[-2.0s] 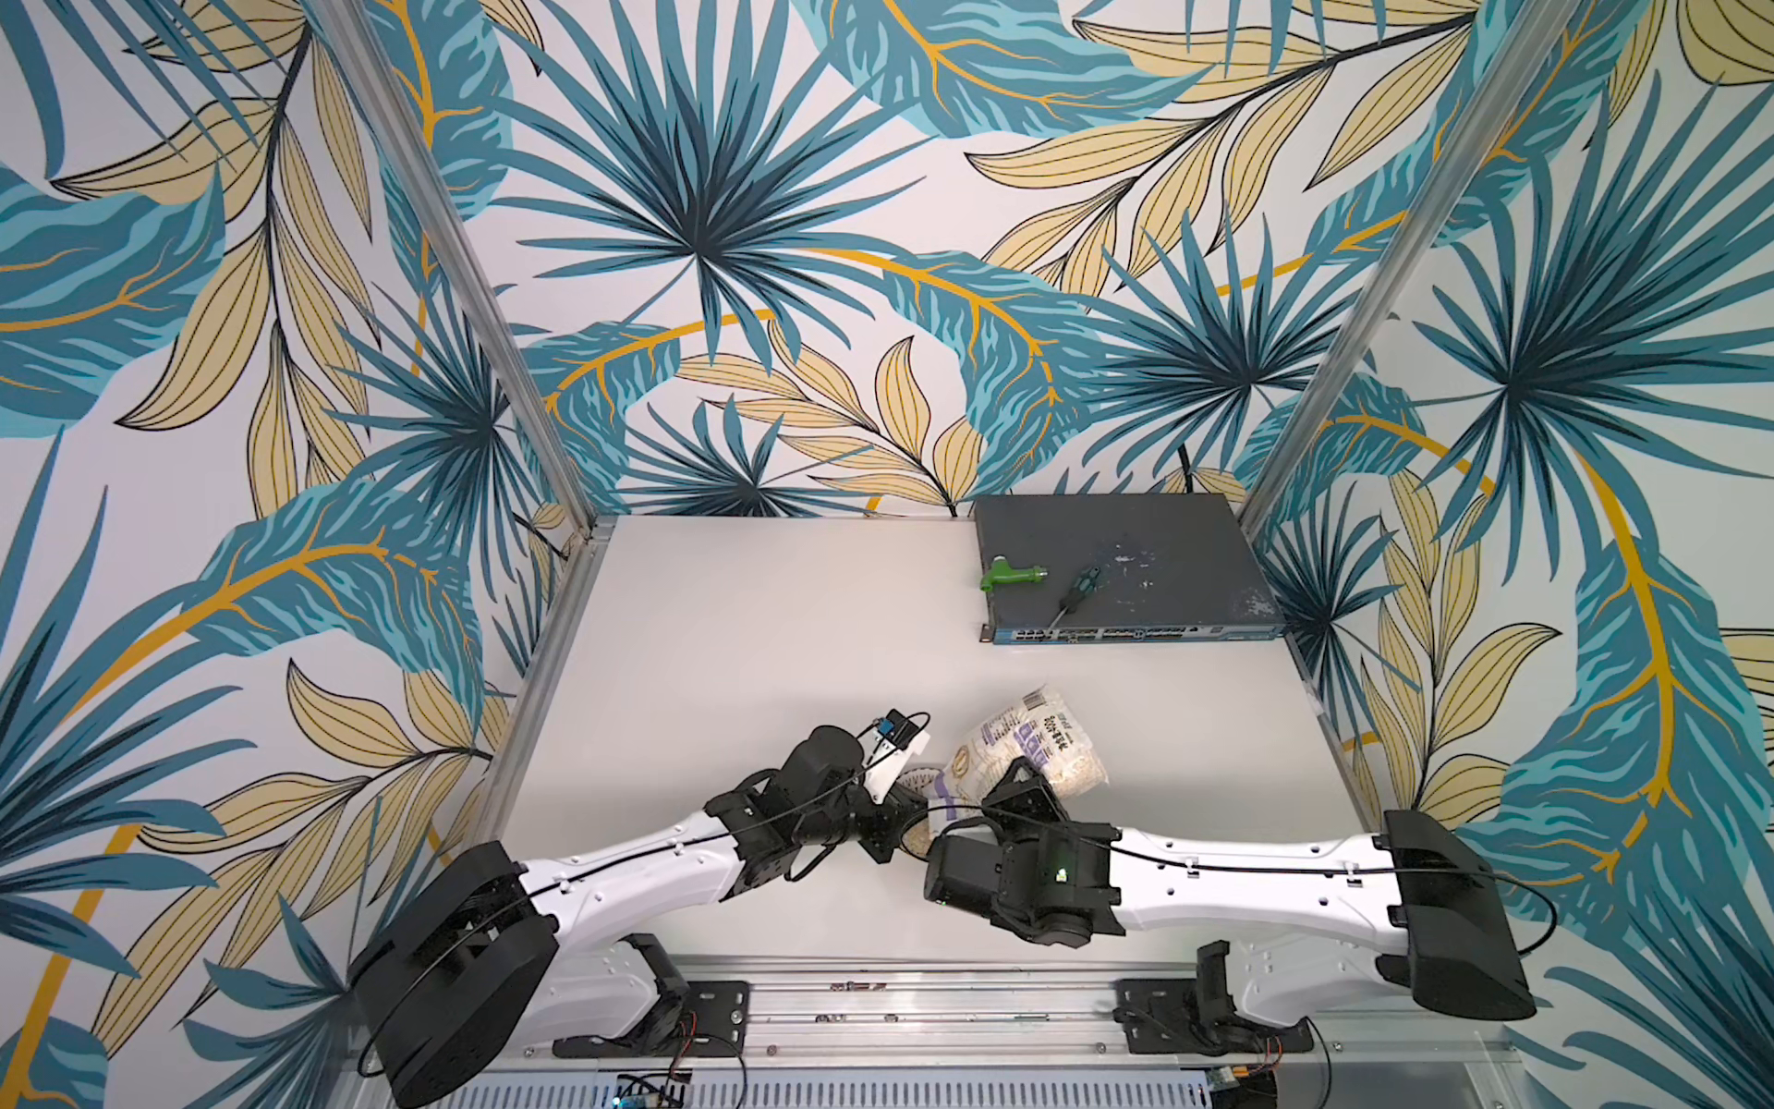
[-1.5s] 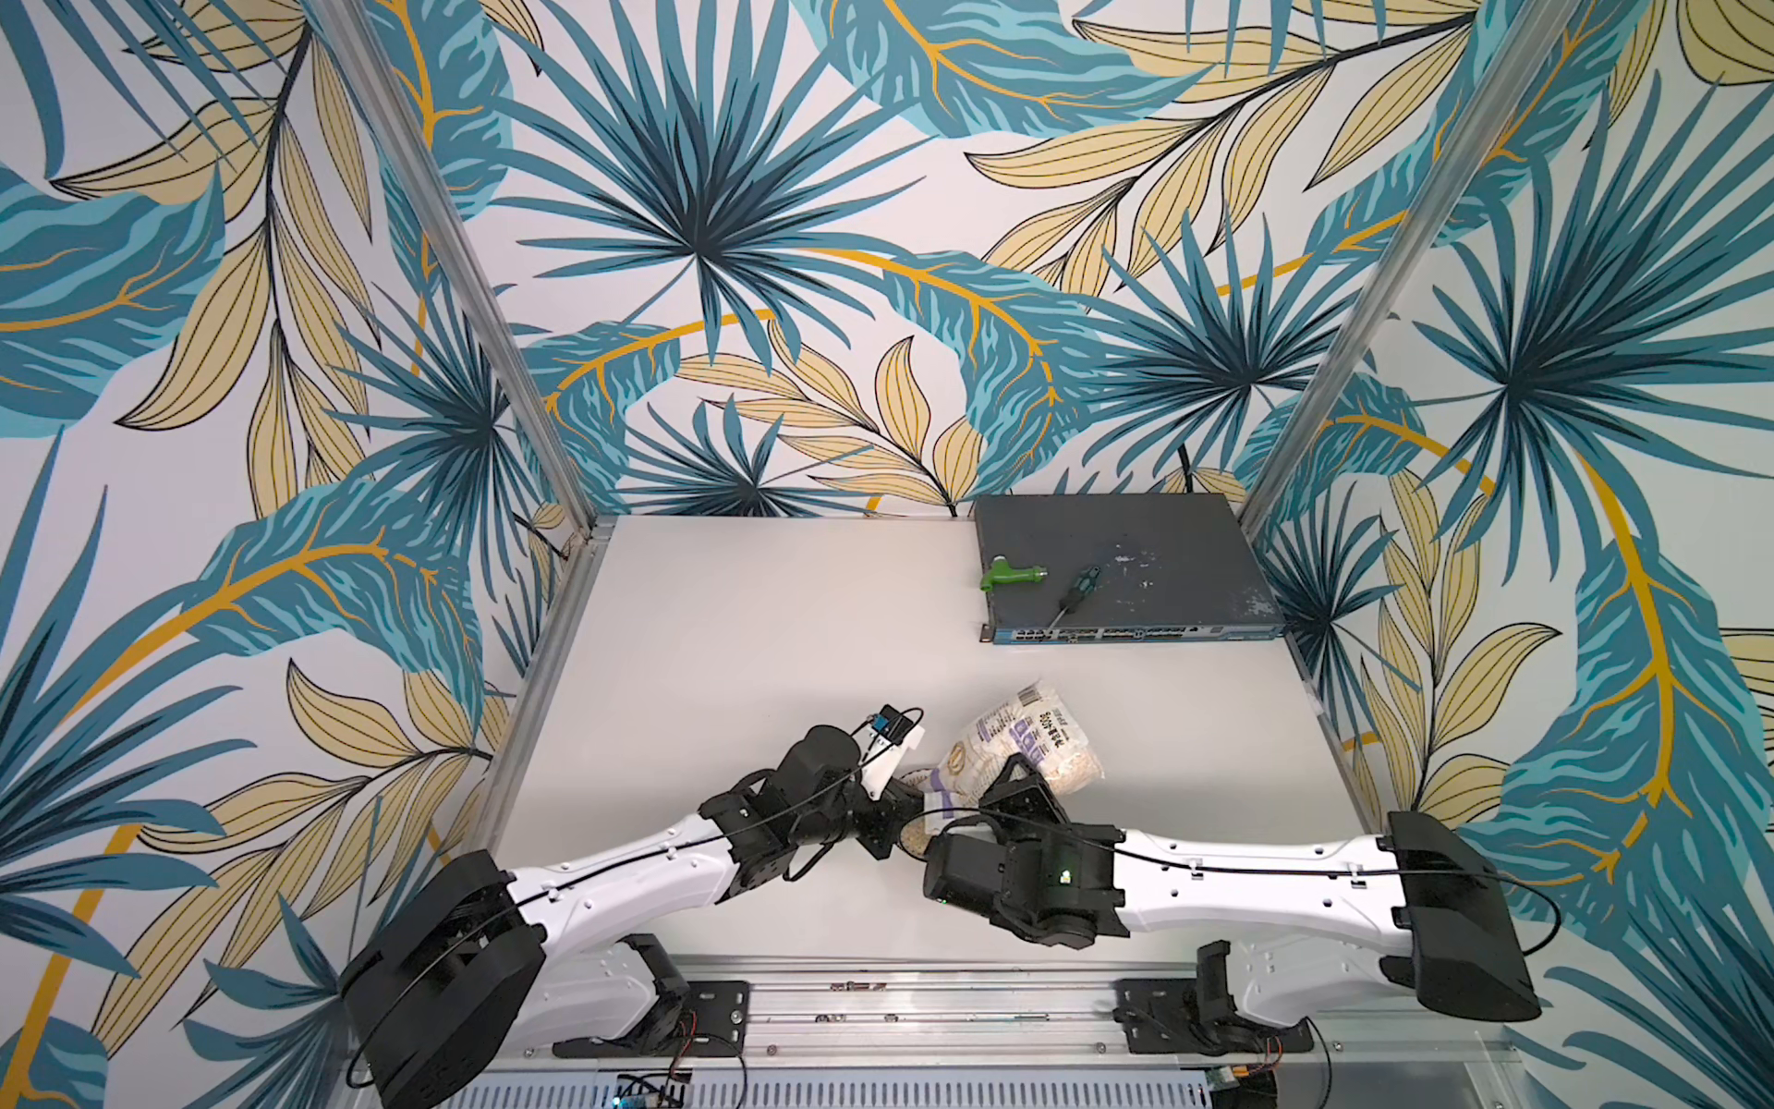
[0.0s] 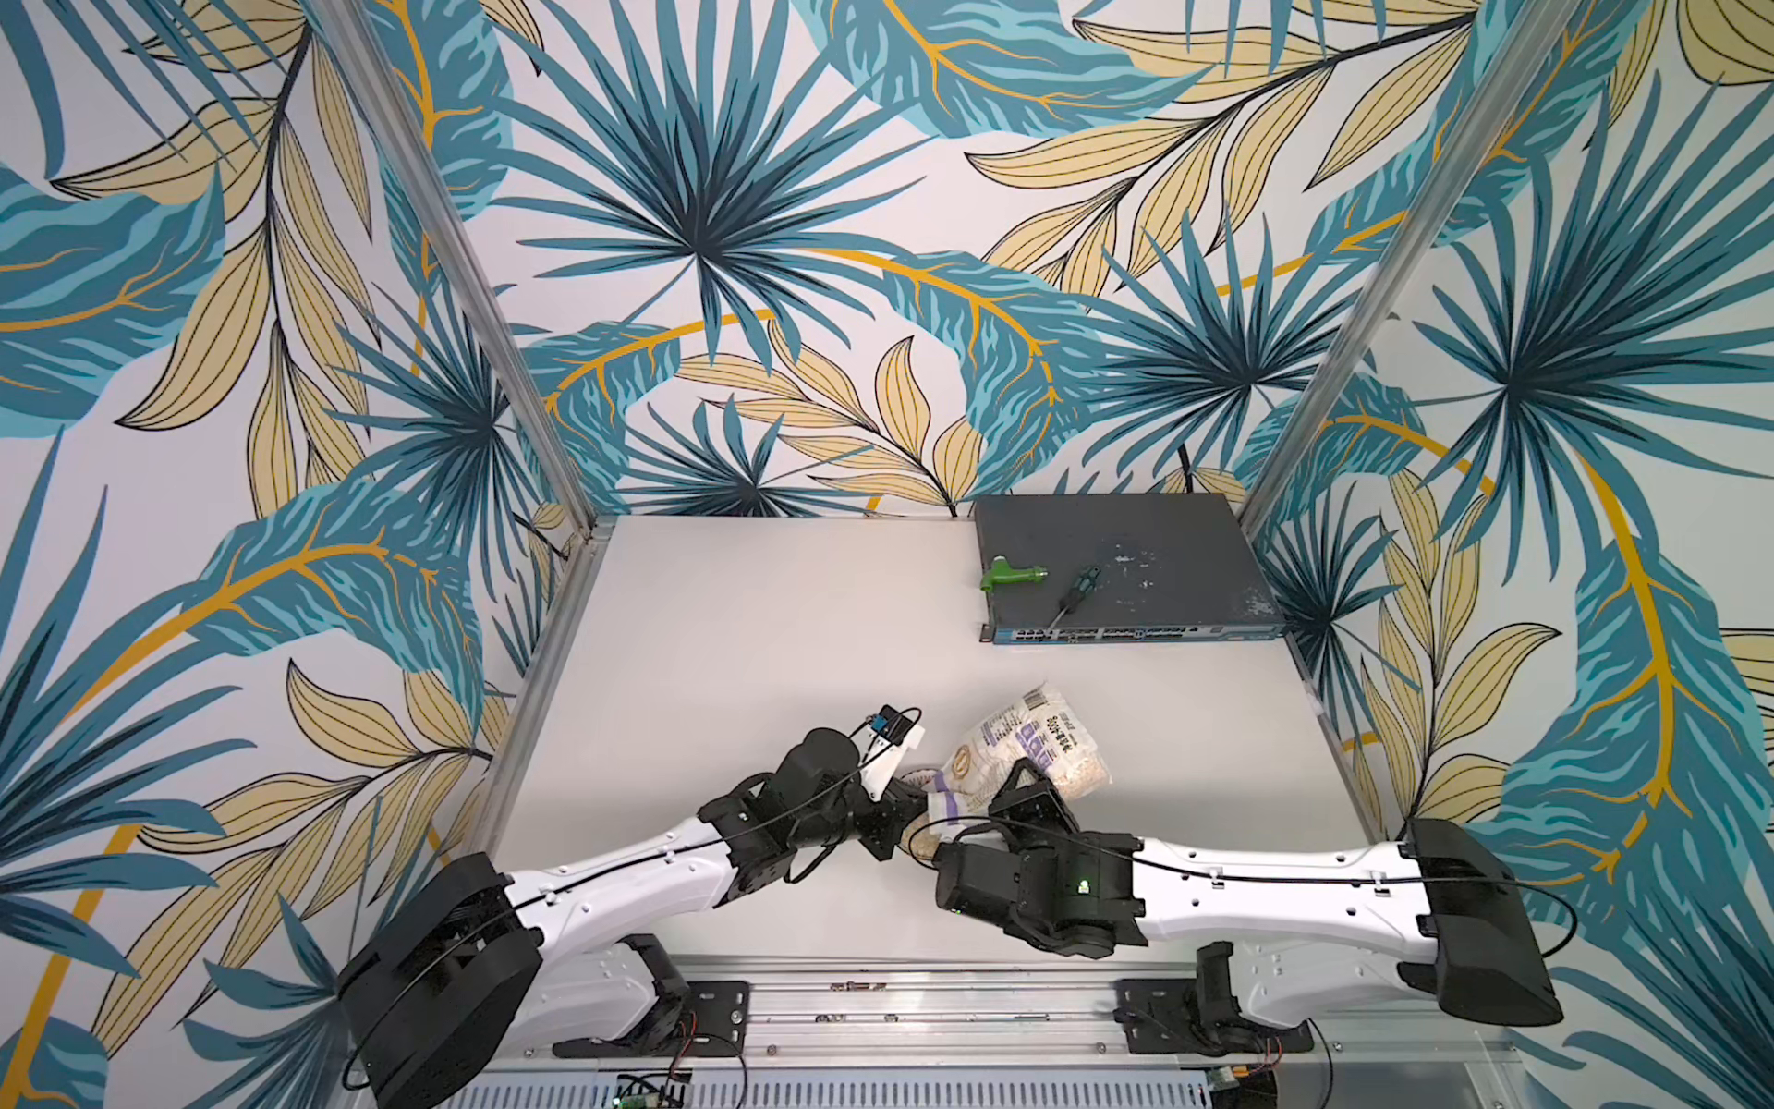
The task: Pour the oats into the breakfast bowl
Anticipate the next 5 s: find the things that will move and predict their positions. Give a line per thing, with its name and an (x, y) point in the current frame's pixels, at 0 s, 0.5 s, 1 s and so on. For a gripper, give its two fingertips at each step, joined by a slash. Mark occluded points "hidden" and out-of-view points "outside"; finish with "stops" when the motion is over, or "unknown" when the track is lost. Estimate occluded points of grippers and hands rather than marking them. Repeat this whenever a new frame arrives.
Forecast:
bag of oats: (1017, 757) (1020, 757) (1020, 757) (1013, 761) (1016, 762) (1031, 784) (1047, 810) (1040, 823) (1026, 801) (1041, 733) (1068, 684)
robot's left gripper: (928, 798)/(929, 799) (930, 797)/(931, 797) (932, 794)/(933, 794) (921, 795)/(922, 795) (926, 798)/(926, 799) (927, 800)/(928, 801) (916, 775)/(917, 775) (902, 773)/(903, 774) (899, 743)/(914, 751) (896, 704)/(922, 719) (894, 704)/(921, 714)
robot's right gripper: (1036, 782)/(1023, 762) (1039, 783)/(1027, 763) (1040, 783)/(1028, 763) (1036, 785)/(1025, 765) (1040, 787)/(1029, 767) (1047, 798)/(1040, 776) (1068, 830)/(1063, 805) (1077, 850)/(1073, 822) (1065, 827)/(1073, 800) (1068, 750)/(1090, 734) (1062, 717)/(1085, 715)

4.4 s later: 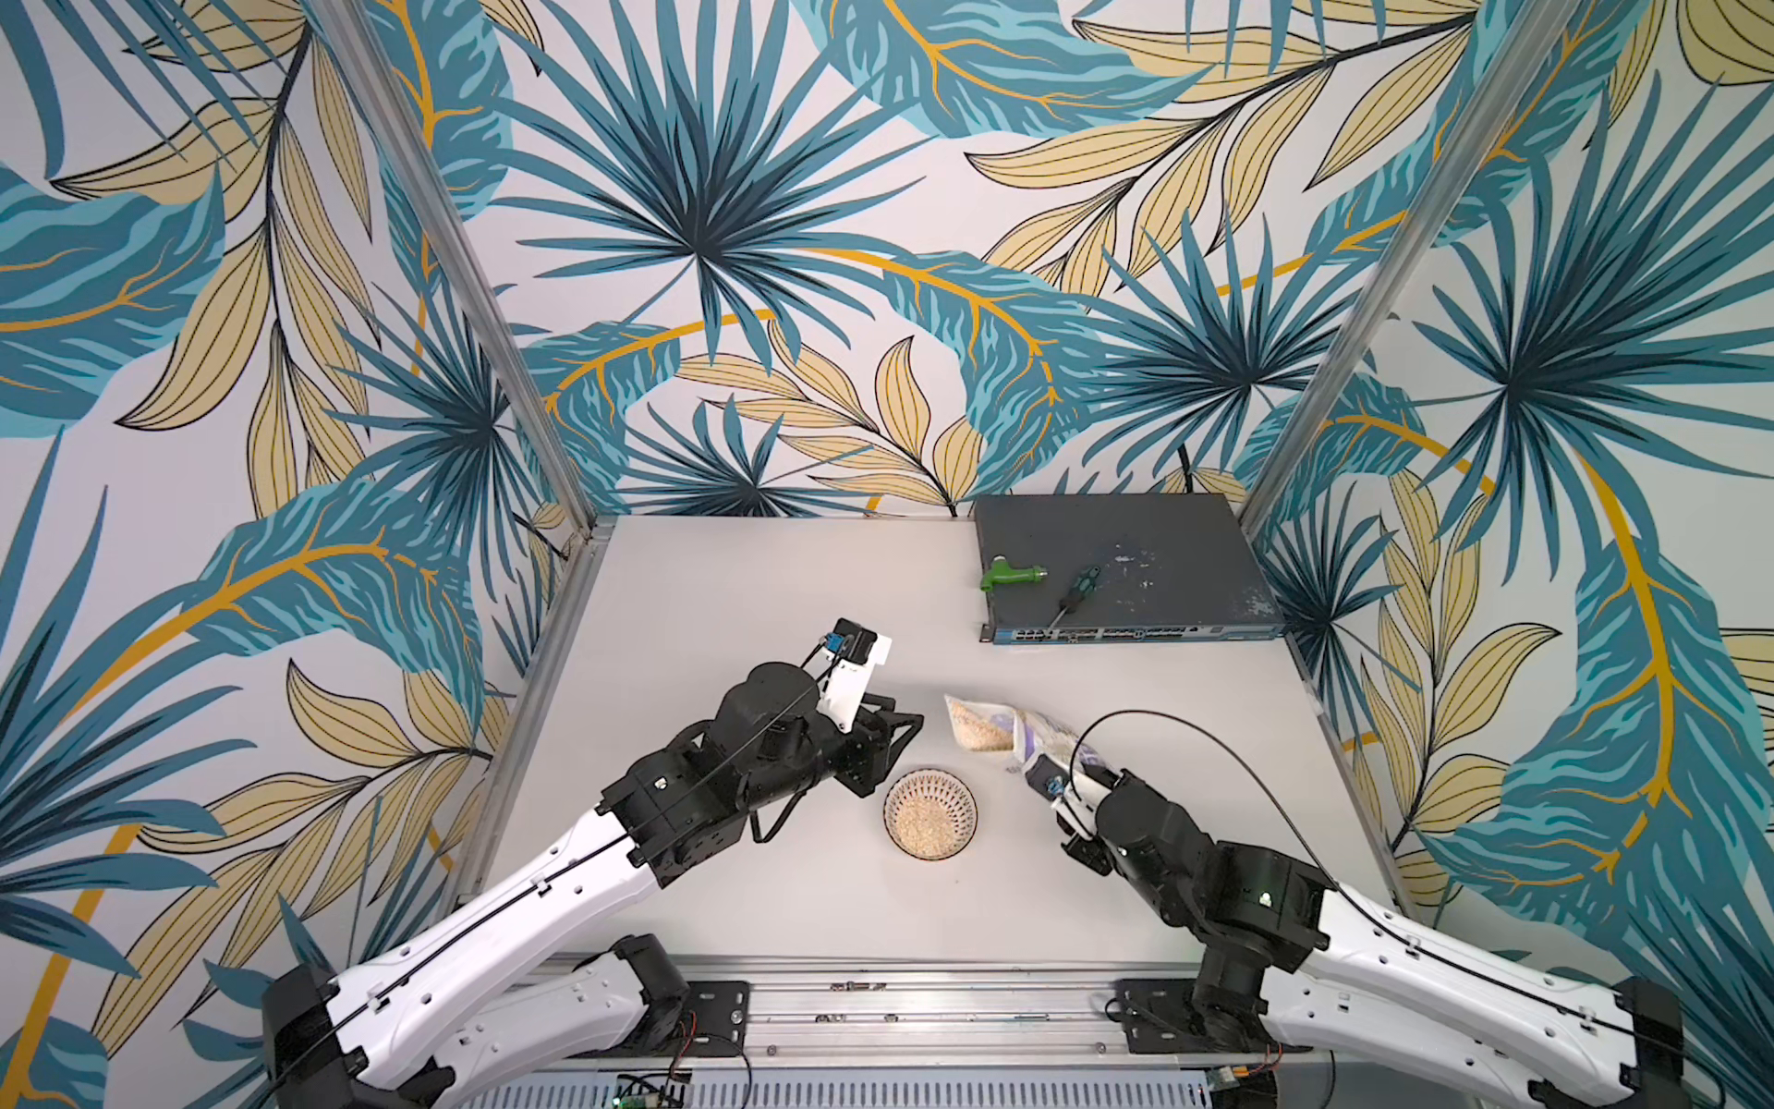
bag of oats: (1034, 746) (1067, 682) (1073, 690) (1061, 697) (1053, 697) (1045, 695) (1032, 689) (1019, 684) (1010, 692) (1015, 757) (1021, 758)
robot's left gripper: (895, 705)/(921, 721) (896, 705)/(922, 716) (880, 714)/(907, 721) (876, 721)/(903, 727) (873, 726)/(900, 732) (871, 729)/(898, 736) (870, 728)/(896, 735) (872, 676)/(900, 685) (873, 676)/(899, 697) (899, 744)/(916, 766) (931, 764)/(943, 783)
robot's right gripper: (1058, 781)/(1076, 760) (1067, 721)/(1090, 717) (1063, 729)/(1095, 727) (1043, 736)/(1094, 734) (1027, 741)/(1082, 740) (1026, 746)/(1080, 748) (1046, 743)/(1072, 742) (1049, 726)/(1076, 717) (1064, 736)/(1086, 714) (1088, 782)/(1102, 754) (1097, 781)/(1106, 751)

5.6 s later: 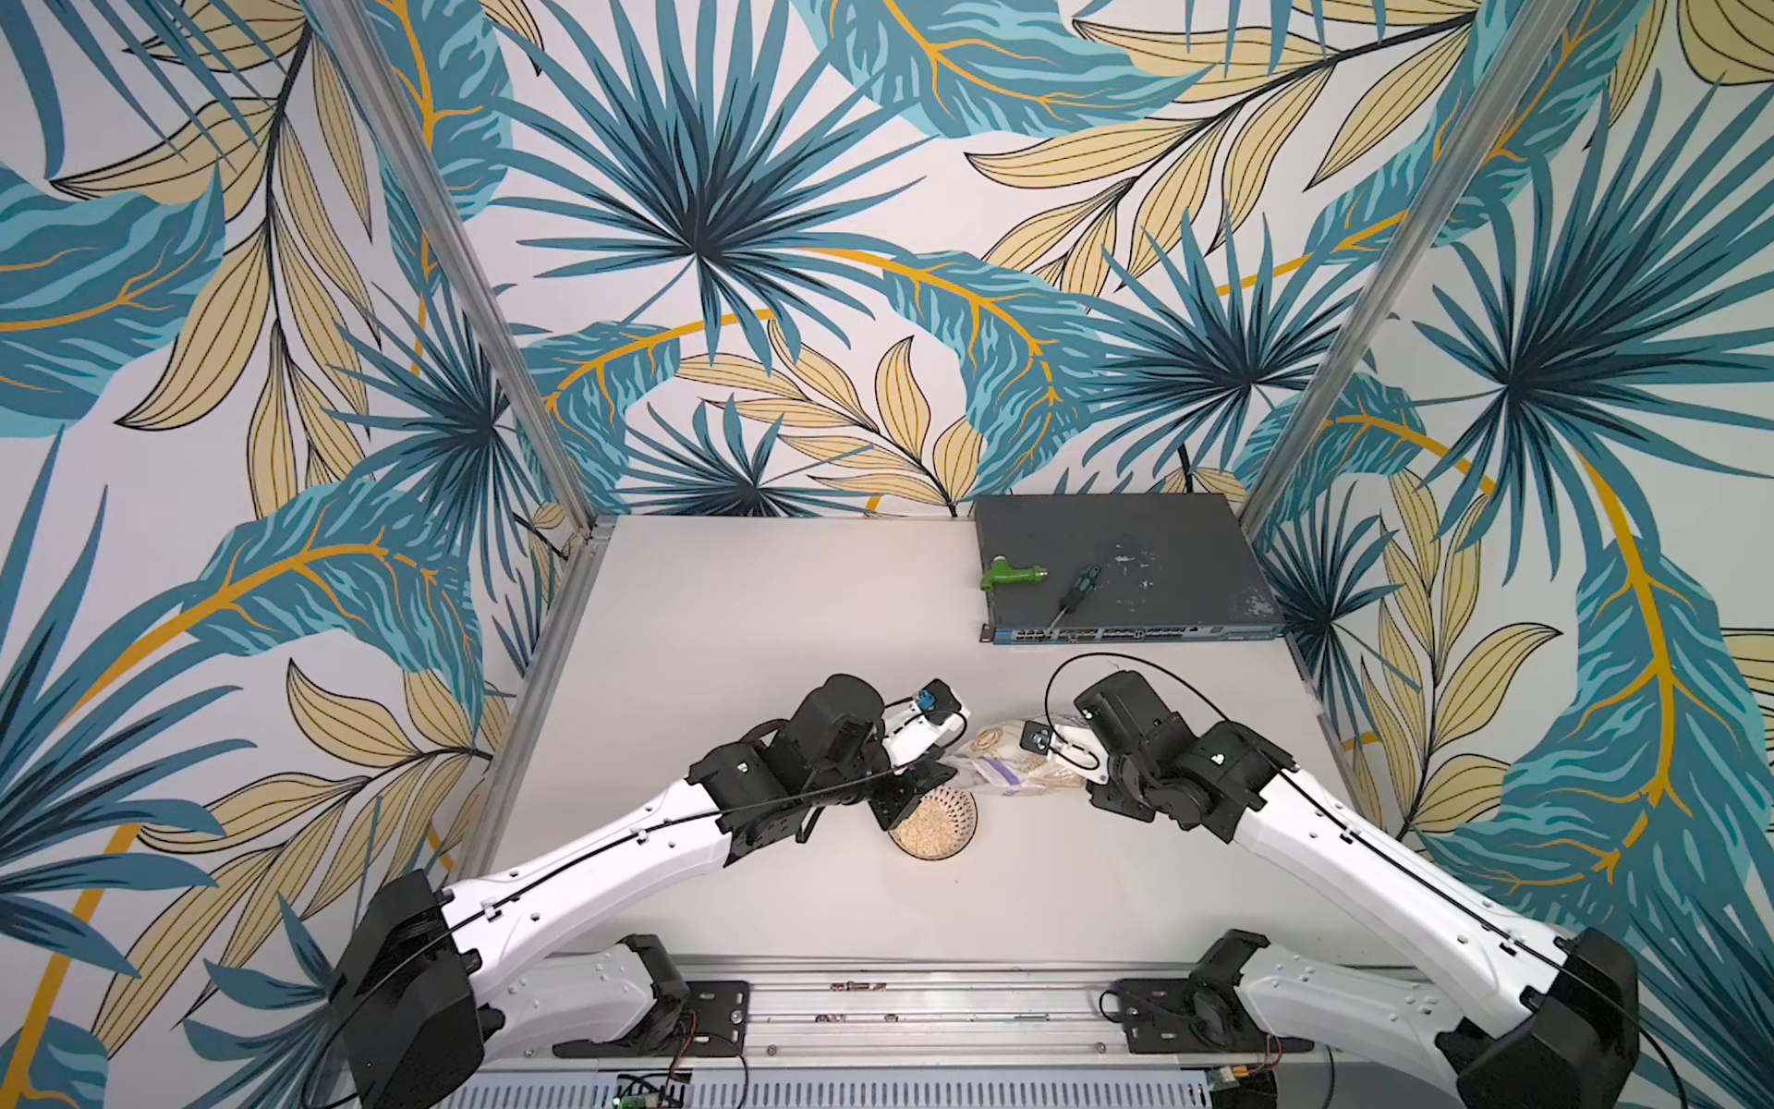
robot's left gripper: (944, 757)/(955, 775) (952, 763)/(962, 782) (953, 787)/(954, 788) (946, 789)/(946, 790) (949, 785)/(950, 786) (950, 782)/(950, 783) (950, 784)/(951, 785) (946, 791)/(947, 792) stops
robot's right gripper: (1103, 770)/(1110, 739) (1095, 770)/(1101, 738) (1097, 778)/(1099, 746) (1096, 778)/(1098, 746) (1101, 757)/(1101, 725) (1095, 724)/(1091, 693) (1092, 713)/(1086, 683) (1083, 713)/(1075, 684) (1078, 714)/(1068, 686) (1068, 713)/(1057, 685) (1063, 714)/(1051, 686)

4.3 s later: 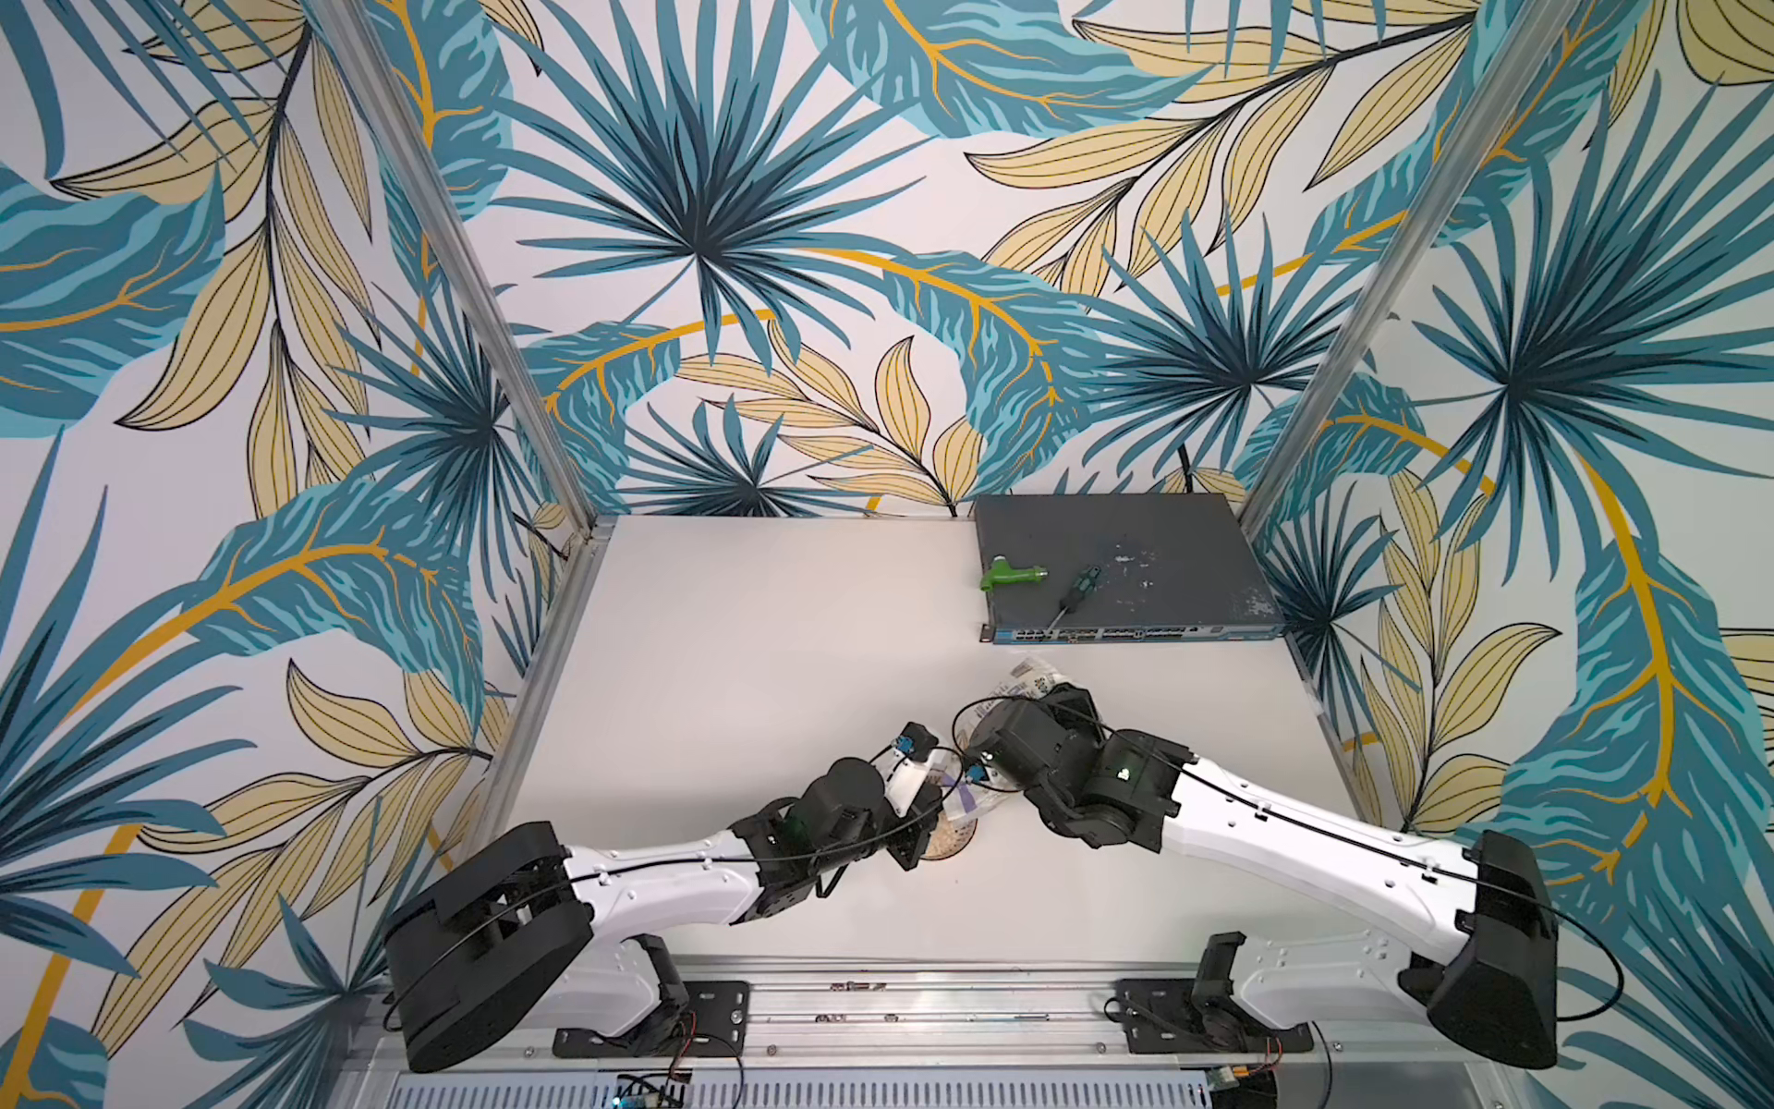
robot's right gripper: (1074, 713)/(1063, 685) (1066, 714)/(1054, 686) (1060, 713)/(1048, 686) (1057, 710)/(1044, 684) (1056, 708)/(1043, 682) (1049, 701)/(1034, 674) (1050, 696)/(1035, 669) (1047, 696)/(1032, 670) stops

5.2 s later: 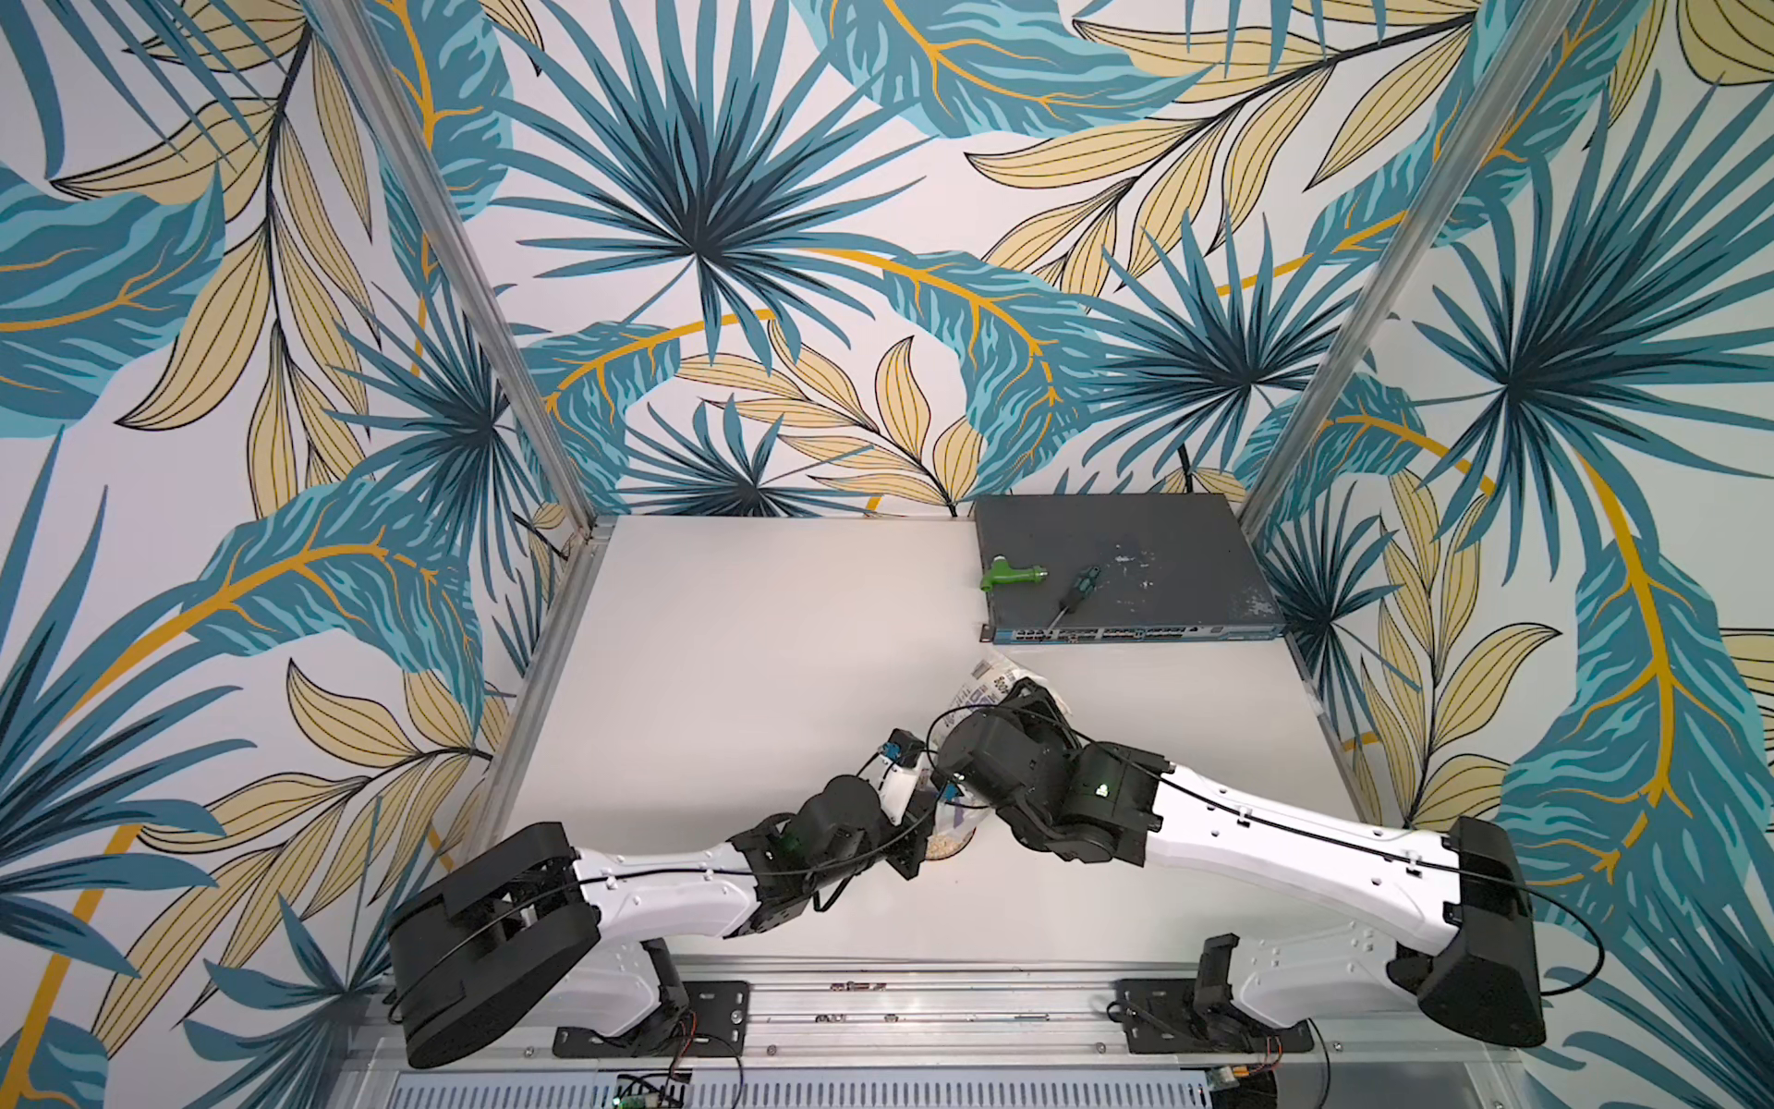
bag of oats: (987, 732) (995, 737) (1001, 751) (1008, 765) (1012, 774) (1013, 769) (1019, 748) (1028, 729) (1037, 710) (1026, 710) (1016, 710)
robot's left gripper: (945, 806)/(946, 806) (948, 802)/(950, 803) (946, 806)/(946, 806) (945, 812)/(946, 813) (943, 806)/(944, 807) (944, 792)/(945, 793) (952, 747)/(953, 748) (974, 689)/(976, 690) (1004, 655)/(1005, 656) (1007, 679)/(1008, 680) (1007, 663)/(1008, 664)
robot's right gripper: (1040, 706)/(1024, 680) (1051, 712)/(1037, 686) (1066, 733)/(1058, 706) (1081, 764)/(1080, 736) (1083, 777)/(1087, 748) (1079, 784)/(1088, 756) (1063, 769)/(1079, 744) (1038, 753)/(1060, 733) (1027, 742)/(1051, 730) (1020, 766)/(1043, 757) (1025, 743)/(1080, 730)

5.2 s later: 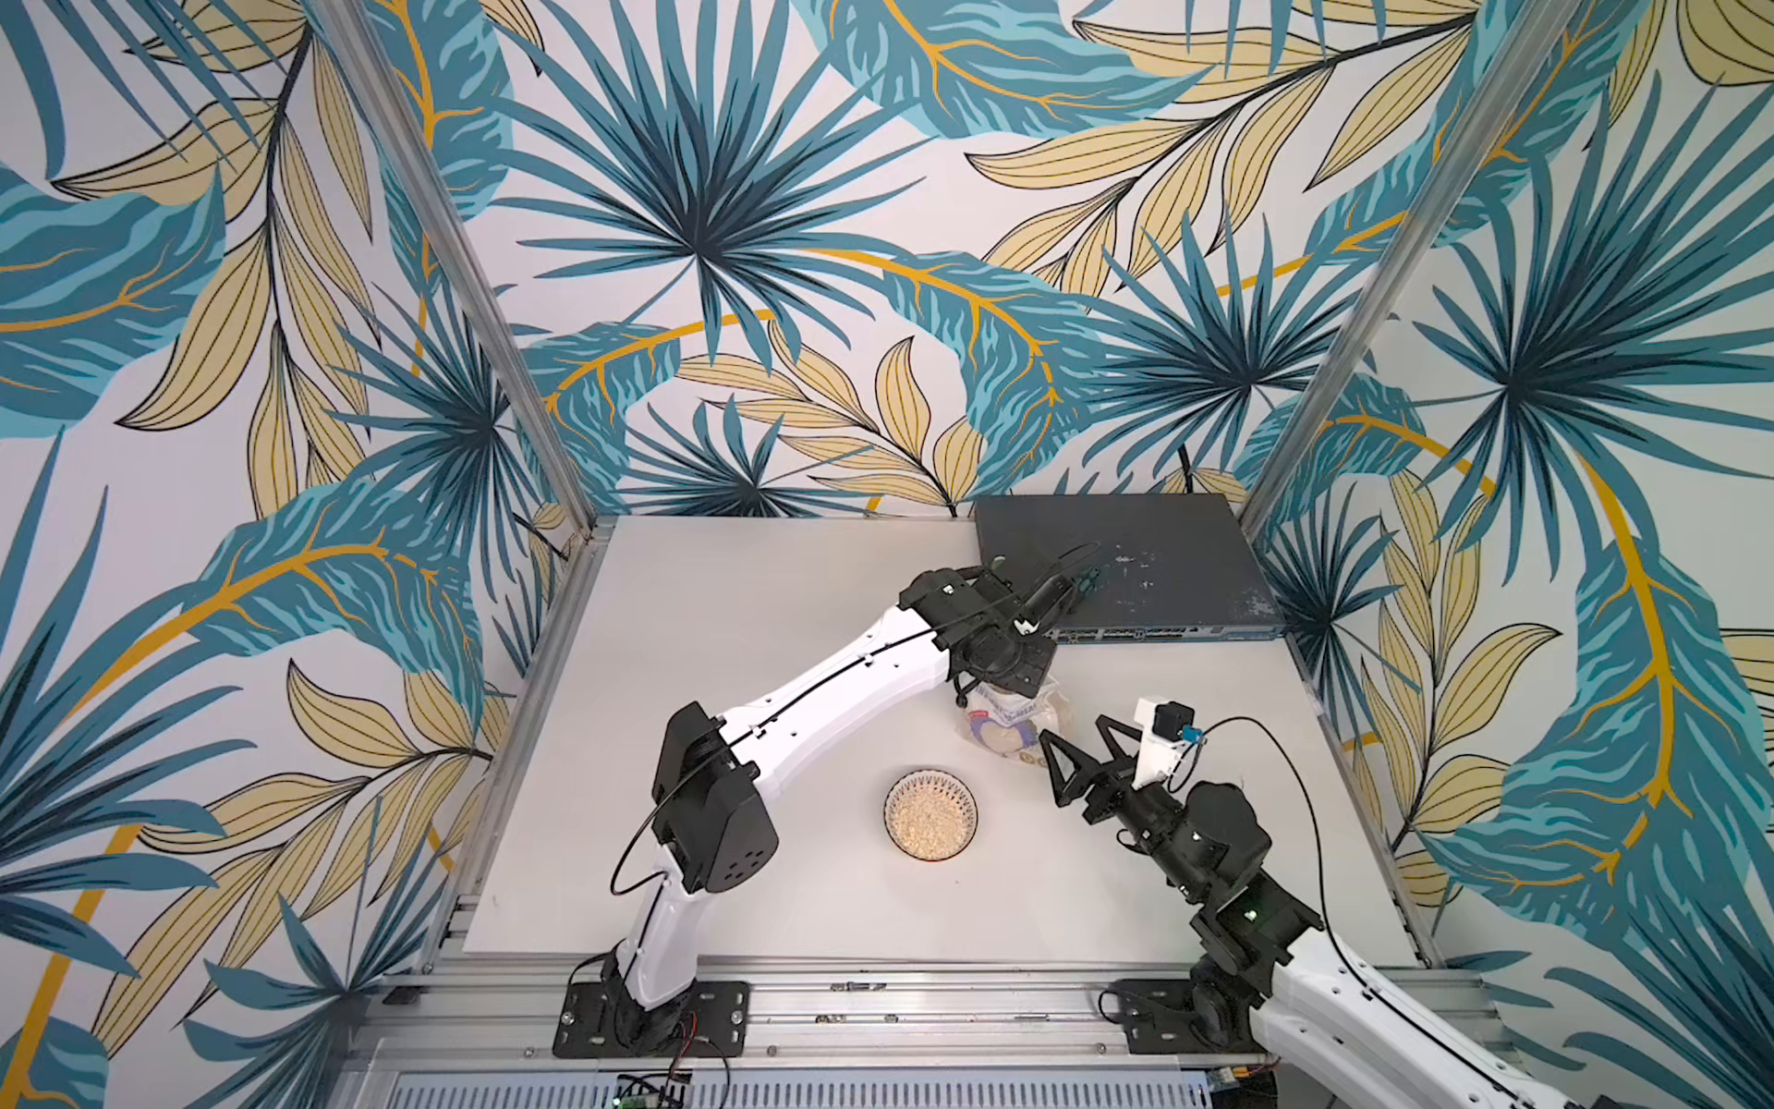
robot's left gripper: (1019, 665)/(1020, 665) (1034, 656)/(1054, 664) (997, 580)/(1043, 593) (817, 617)/(882, 623) (771, 689)/(836, 689) (761, 698)/(830, 697) (770, 689)/(838, 689) (777, 686)/(845, 687) stops
robot's right gripper: (1043, 733)/(1097, 720) (1048, 705)/(1113, 690) (1041, 701)/(1108, 663) (1011, 672)/(1060, 618) (1005, 676)/(1048, 617) (1020, 712)/(1061, 657) (1034, 667)/(1037, 665) (1019, 673)/(1047, 665) (1036, 694)/(1068, 673) (1045, 691)/(1060, 678) (1028, 663)/(1030, 661)

